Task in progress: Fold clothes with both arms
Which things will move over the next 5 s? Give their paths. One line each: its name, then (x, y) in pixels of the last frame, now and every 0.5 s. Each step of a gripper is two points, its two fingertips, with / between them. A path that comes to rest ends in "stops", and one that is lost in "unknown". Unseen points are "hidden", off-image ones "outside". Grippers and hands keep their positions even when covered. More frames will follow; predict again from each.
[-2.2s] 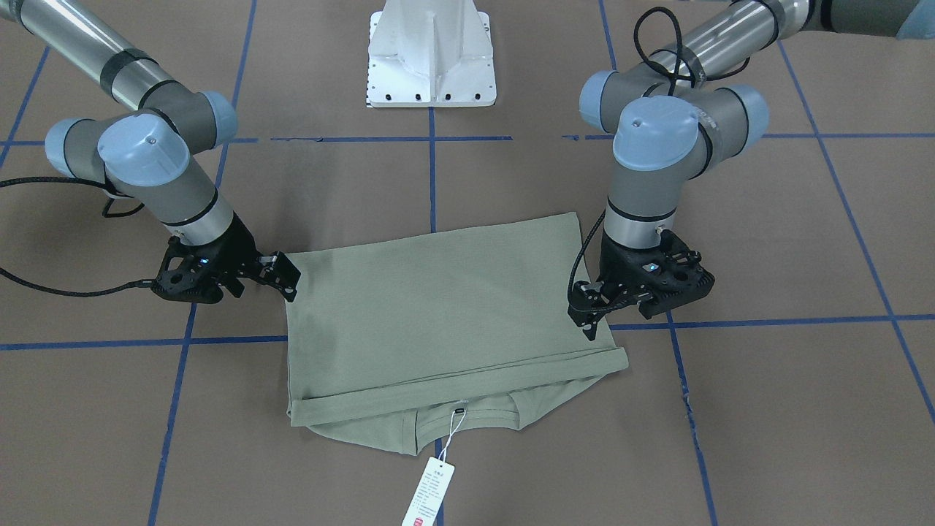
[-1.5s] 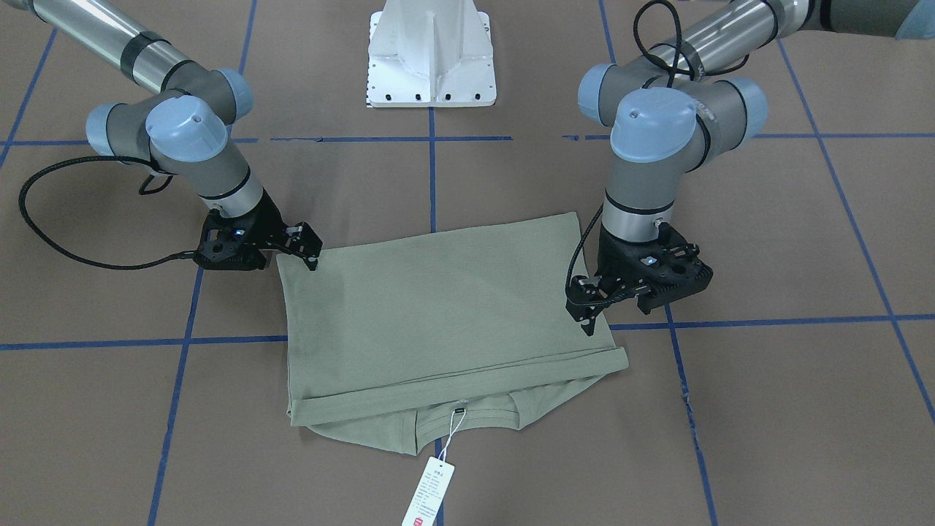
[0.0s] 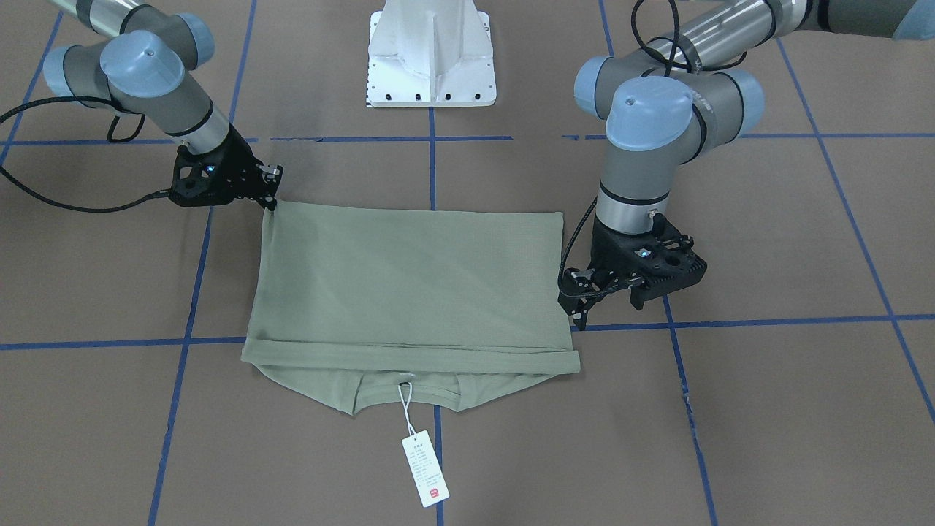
olive green shirt with tag: (412, 300) (381, 263) (350, 226) (327, 199) (327, 199) (327, 199) (327, 199) (328, 199) (328, 199) (338, 208) (375, 245)
robot's left gripper: (633, 309)/(581, 326) (627, 305)/(575, 322) (608, 291)/(555, 305) (544, 218)/(495, 225) (502, 170)/(462, 183) (500, 176)/(467, 190) (499, 180)/(467, 195) (490, 183)/(471, 192) (479, 184)/(478, 184) (498, 218)/(496, 219) (516, 307)/(514, 308)
robot's right gripper: (275, 208)/(274, 208) (270, 105)/(269, 105) (267, 65)/(259, 64) (286, 97)/(249, 97) (286, 117)/(245, 121) (286, 121)/(245, 124) (286, 121)/(244, 124) (285, 121)/(244, 124) (283, 122)/(242, 125) (276, 127)/(235, 130) (275, 131)/(234, 134)

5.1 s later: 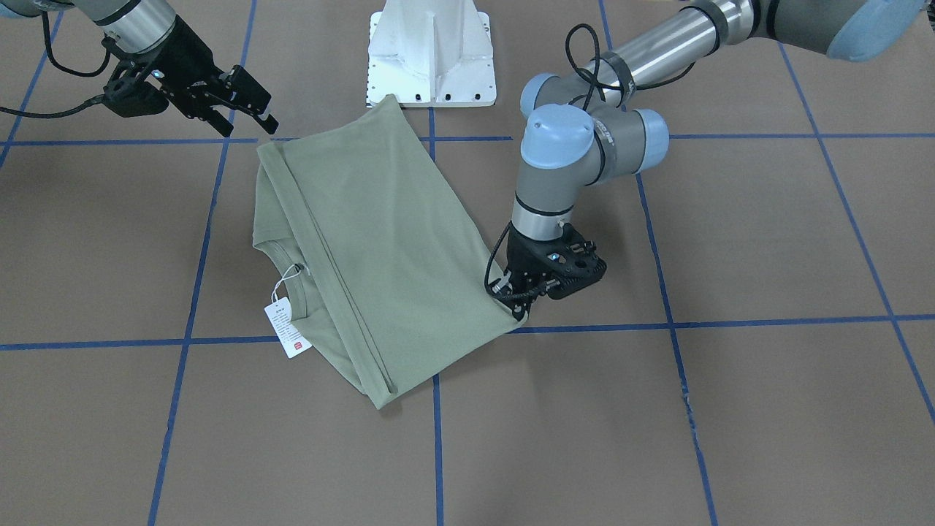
olive green shirt with tag: (380, 250) (402, 285) (424, 320) (434, 336) stops
robot's left gripper: (520, 318)/(519, 319) (554, 411)/(553, 412) (531, 456)/(529, 457) (537, 458)/(512, 465) (594, 457)/(535, 470) (615, 369)/(557, 372) (590, 285)/(533, 283) (583, 276)/(527, 275) (580, 275)/(525, 274) (578, 274)/(523, 273) (571, 270)/(517, 269)
robot's right gripper: (276, 132)/(234, 135) (285, 141)/(243, 143) (283, 148)/(242, 150) (283, 152)/(242, 155) (298, 171)/(253, 175) (351, 198)/(298, 202) (396, 208)/(346, 214) (385, 205)/(337, 212) (375, 205)/(327, 212) (371, 207)/(324, 213) (354, 213)/(305, 220)

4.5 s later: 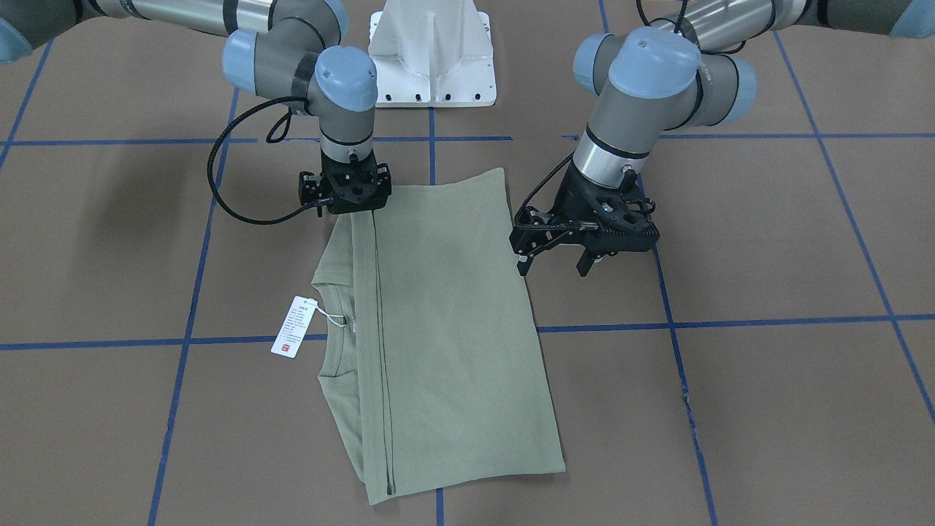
robot's left gripper: (578, 274)/(523, 273) (571, 270)/(516, 269) (566, 268)/(512, 268) (566, 268)/(513, 267) (567, 272)/(514, 271) (565, 274)/(512, 272) (561, 273)/(507, 270) stops
robot's right gripper: (371, 207)/(323, 214) (353, 213)/(304, 220) (322, 208)/(272, 215) (343, 220)/(291, 228) (365, 248)/(314, 258) (362, 255)/(312, 264) (360, 257)/(310, 266) (344, 261)/(292, 269) (313, 264)/(260, 272) (350, 284)/(295, 294) (379, 315)/(325, 328)

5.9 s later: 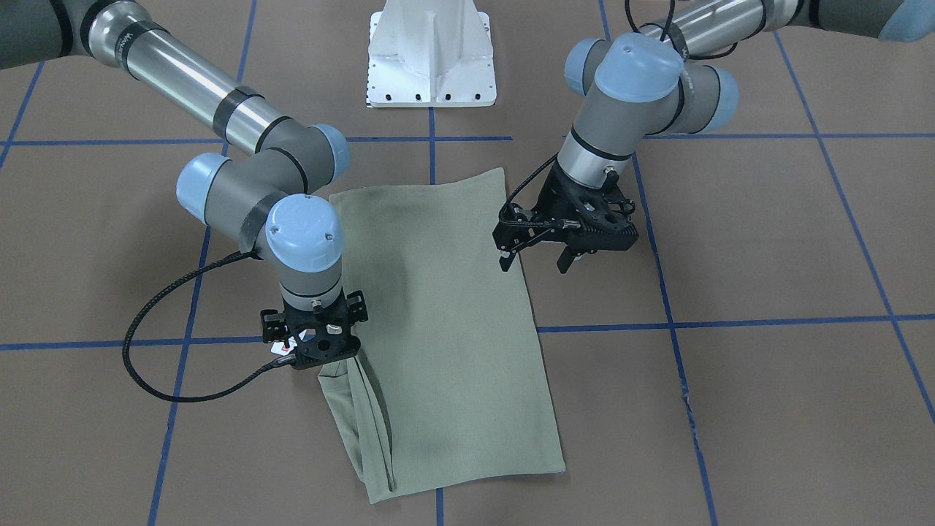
robot's left gripper: (557, 271)/(504, 268) (554, 270)/(501, 267) (552, 265)/(498, 262) (532, 210)/(487, 210) (513, 167)/(475, 176) (517, 169)/(483, 180) (513, 172)/(481, 183) (501, 176)/(475, 185) (496, 185)/(485, 189) (494, 186)/(488, 188) (482, 172)/(481, 173)
robot's right gripper: (340, 332)/(285, 344) (321, 340)/(265, 353) (358, 338)/(300, 354) (357, 285)/(301, 301) (358, 249)/(303, 264) (361, 246)/(306, 262) (361, 247)/(306, 262) (359, 248)/(305, 263) (359, 248)/(304, 263) (358, 248)/(303, 263) (365, 238)/(312, 247)

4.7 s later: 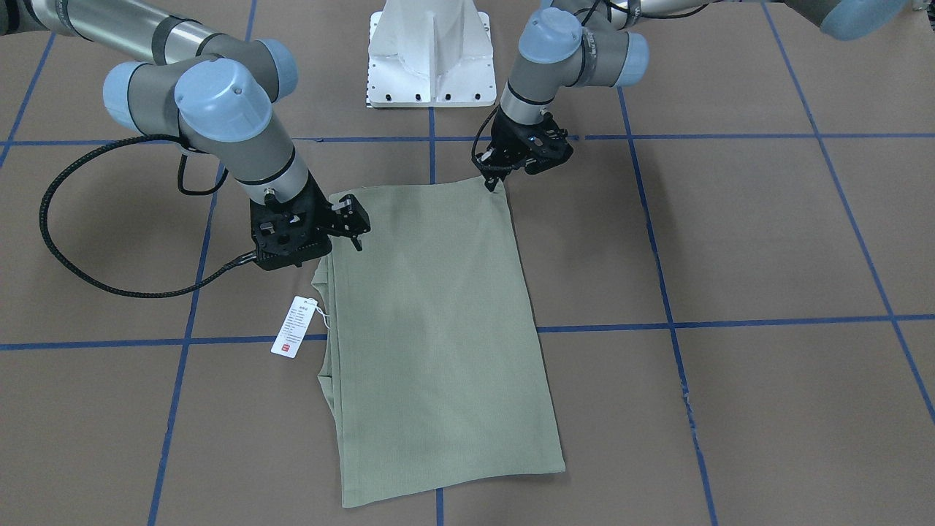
olive green shirt with tag: (434, 336) (434, 333) (434, 330) (434, 330) (434, 330) (434, 330) (434, 329) (434, 328) (434, 326) (434, 325) (431, 307)
robot's left gripper: (490, 184)/(489, 185) (479, 168)/(478, 168) (478, 167)/(477, 167) (478, 168)/(477, 168) (478, 168)/(477, 168) (478, 167)/(477, 167) (478, 167)/(476, 167) (478, 167)/(477, 167) (478, 167)/(477, 167) (477, 166)/(476, 166) (471, 146)/(470, 146)
robot's right gripper: (358, 247)/(304, 261) (371, 232)/(319, 237) (362, 202)/(317, 193) (366, 191)/(324, 178) (370, 191)/(329, 178) (370, 198)/(329, 185) (369, 200)/(327, 186) (367, 201)/(330, 188) (357, 197)/(350, 195) (362, 194)/(361, 193) (361, 164)/(360, 164)

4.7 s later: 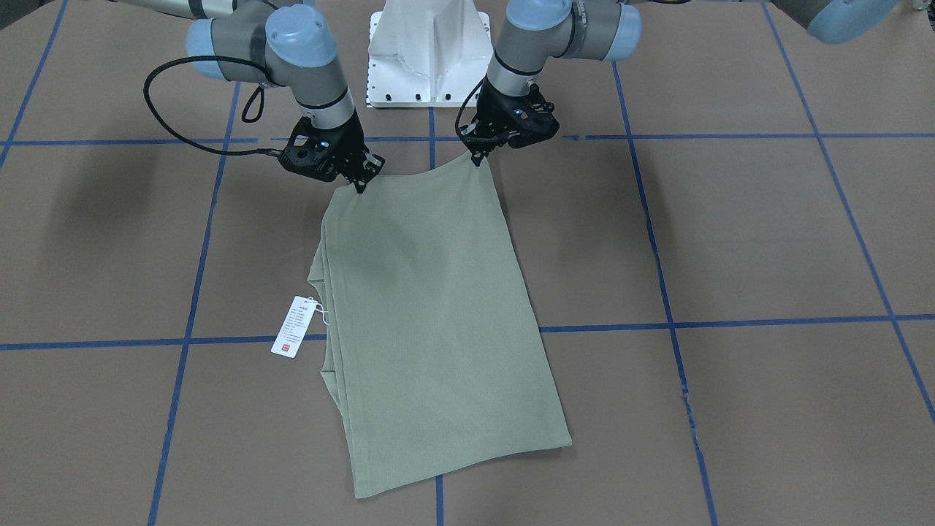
olive green shirt with tag: (434, 324) (430, 299) (425, 257) (427, 268) (432, 293) (435, 305) (436, 309) stops
robot's left gripper: (477, 164)/(476, 164) (468, 130)/(466, 130) (471, 98)/(470, 98) (492, 139)/(490, 139) (497, 201)/(495, 202) (501, 241)/(499, 241) (510, 296)/(508, 297) (562, 349)/(543, 358) (596, 341)/(553, 358) (753, 319)/(699, 320) outside/(891, 268)
robot's right gripper: (362, 190)/(361, 190) (364, 148)/(363, 147) (357, 114)/(355, 114) (374, 161)/(373, 161) (377, 230)/(375, 230) (396, 278)/(394, 277) (396, 316)/(394, 315) (379, 369)/(357, 358) (373, 384)/(324, 361) (204, 401)/(139, 390) outside

